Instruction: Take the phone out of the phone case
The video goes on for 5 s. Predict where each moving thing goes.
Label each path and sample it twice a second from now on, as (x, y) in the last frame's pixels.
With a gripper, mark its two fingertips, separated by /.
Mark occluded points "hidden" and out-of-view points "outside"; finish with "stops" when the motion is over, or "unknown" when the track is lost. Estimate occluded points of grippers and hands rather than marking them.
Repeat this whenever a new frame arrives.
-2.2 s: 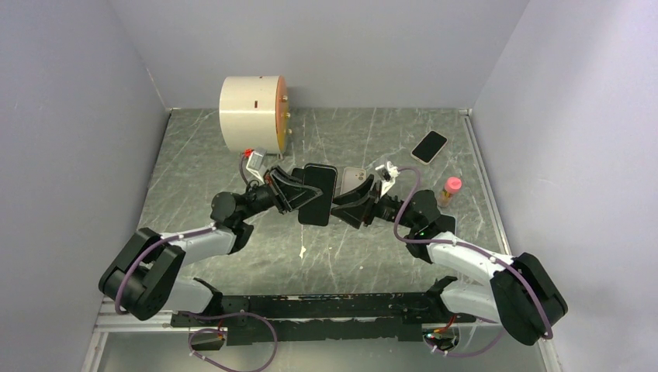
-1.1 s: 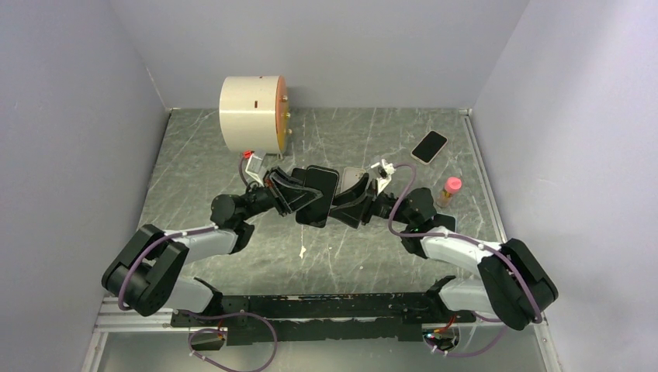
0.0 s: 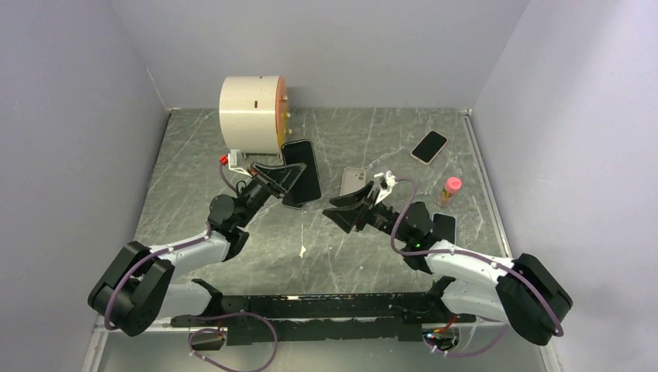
robot's left gripper: (304, 163)/(304, 163) (300, 160)/(300, 161) (304, 161)/(304, 161) (305, 162)/(305, 162) (299, 172)/(301, 174) (300, 179)/(300, 179) (293, 174)/(293, 175) (288, 162)/(288, 163) (294, 164)/(293, 165) (296, 168)/(296, 168) (297, 173)/(296, 173)
robot's right gripper: (324, 209)/(330, 199) (317, 206)/(323, 197) (305, 196)/(309, 186) (306, 194)/(308, 187) (308, 202)/(309, 197) (314, 203)/(313, 200) (313, 204)/(314, 192) (307, 207)/(308, 197) (306, 202)/(307, 195) (309, 205)/(309, 201) (315, 199)/(316, 197)

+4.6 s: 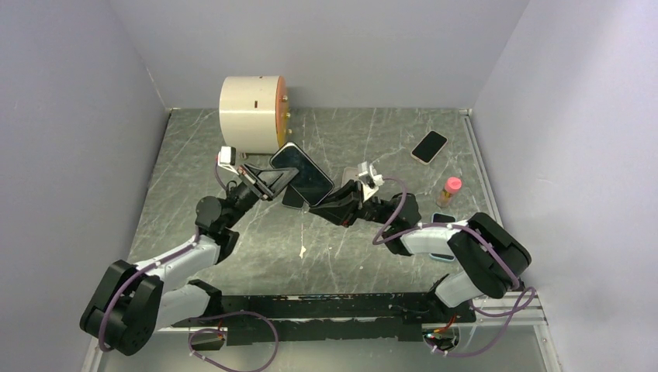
black smartphone: (302, 175) (298, 180) (298, 179) (297, 177) (296, 175) (295, 173) (297, 175) (301, 181) (305, 186) (309, 192) (312, 192)
black phone case: (302, 175) (298, 180) (298, 179) (297, 177) (296, 175) (295, 173) (297, 175) (301, 181) (305, 186) (309, 192) (312, 192)
robot's left gripper: (298, 169)/(298, 169) (295, 173)/(294, 173) (295, 173)/(294, 173) (295, 173)/(294, 173) (293, 171)/(293, 171) (292, 168)/(292, 168) (294, 170)/(294, 170) (299, 177)/(298, 177) (303, 183)/(303, 184) (309, 188)/(309, 188) (304, 190)/(308, 190)
robot's right gripper: (310, 208)/(310, 204) (317, 204)/(318, 196) (309, 218)/(309, 204) (303, 216)/(302, 203) (307, 209)/(307, 201) (309, 200)/(311, 193) (310, 201)/(311, 194) (317, 195)/(318, 188) (317, 195)/(318, 188) (314, 200)/(314, 199) (315, 200)/(315, 200)

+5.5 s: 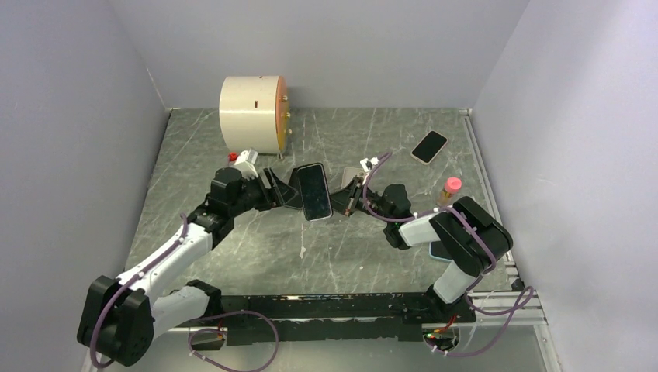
black smartphone: (315, 191) (318, 201) (323, 212) (323, 211) (324, 211) (319, 211) (291, 212) (281, 198) stops
black phone case: (315, 191) (318, 201) (323, 212) (325, 211) (327, 211) (325, 208) (344, 185) (378, 182) (376, 186) (374, 190) (374, 191)
robot's left gripper: (281, 195)/(297, 192) (296, 196)/(318, 201) (313, 212)/(330, 223) (312, 210)/(326, 219) (316, 213)/(319, 215) (308, 210)/(309, 211) (293, 204)/(294, 204) (271, 196)/(271, 197) (270, 197)/(271, 197) (270, 197)/(271, 197) (265, 196)/(265, 197)
robot's right gripper: (318, 198)/(319, 198) (320, 203)/(320, 203) (319, 205)/(320, 205) (317, 207)/(318, 207) (319, 208)/(320, 208) (324, 208)/(325, 208) (347, 192)/(348, 192) (381, 188)/(383, 189) (381, 194)/(382, 194) (374, 194)/(380, 197) (374, 191)/(389, 198)

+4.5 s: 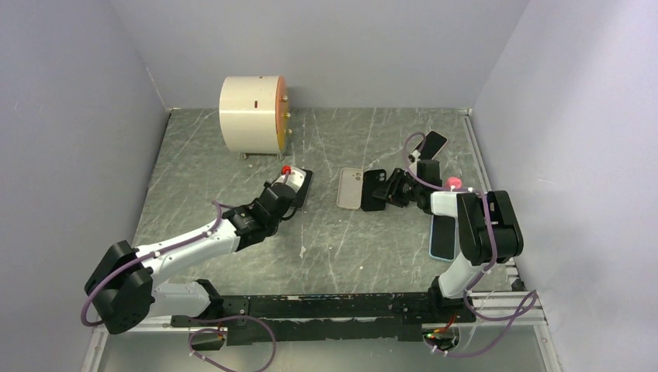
black smartphone: (280, 199) (276, 196) (274, 193) (273, 191) (272, 189) (270, 190) (269, 191) (271, 191) (275, 191) (279, 190) (281, 189)
robot's left gripper: (270, 197)/(271, 197) (264, 196)/(265, 196) (262, 195)/(262, 195) (266, 192)/(267, 192) (266, 201)/(270, 204) (262, 199)/(275, 207) (239, 192)/(259, 187) (255, 195)/(267, 189) (262, 192)/(274, 186) (267, 191)/(278, 185) (259, 186)/(274, 179)
robot's right gripper: (374, 194)/(380, 197) (374, 191)/(389, 198) (369, 192)/(384, 198) (370, 190)/(385, 195) (371, 190)/(387, 195) (373, 186)/(388, 191) (375, 185)/(391, 189) (377, 184)/(393, 188) stops

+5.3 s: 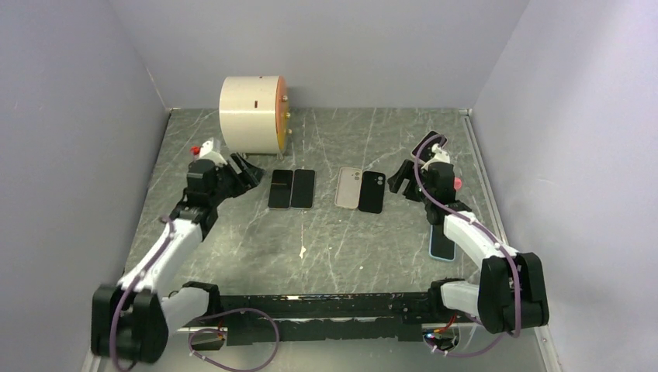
phone in pale pink case: (429, 146) (429, 146) (429, 146) (429, 146) (429, 146) (424, 153) (417, 162) (402, 176) (377, 190) (352, 202) (329, 206)
robot's left gripper: (246, 179)/(263, 171) (209, 183)/(236, 175) (201, 191)/(232, 187) (202, 191)/(234, 188) (204, 191)/(236, 189) (204, 191)/(236, 189) (202, 191)/(234, 190) (205, 192)/(236, 191) (239, 197)/(263, 193) (275, 199)/(294, 194) (298, 195)/(312, 192)
robot's right gripper: (390, 180)/(411, 186) (410, 147)/(437, 159) (425, 138)/(449, 152) (425, 143)/(447, 155) (422, 140)/(444, 153) (421, 143)/(443, 154) (414, 152)/(434, 159) (396, 172)/(418, 176) (373, 188)/(396, 189) (337, 201)/(358, 196) (310, 210)/(329, 198)

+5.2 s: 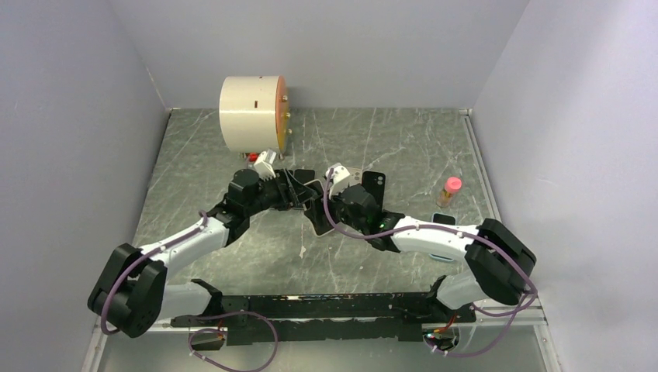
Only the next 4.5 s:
phone in pale pink case: (320, 208) (319, 209) (309, 200) (310, 205) (314, 212) (315, 215) (315, 217) stops
robot's left gripper: (304, 195)/(315, 192) (312, 201)/(313, 200) (305, 194)/(307, 194) (303, 197)/(304, 197) (308, 202)/(309, 203) stops
robot's right gripper: (307, 210)/(326, 199) (308, 211)/(327, 199) (310, 207)/(329, 193) (332, 215)/(347, 195) (333, 240)/(339, 214) (329, 250)/(329, 230) (328, 247)/(328, 233) (327, 244)/(326, 237) (324, 243)/(323, 236) (319, 239)/(318, 235)

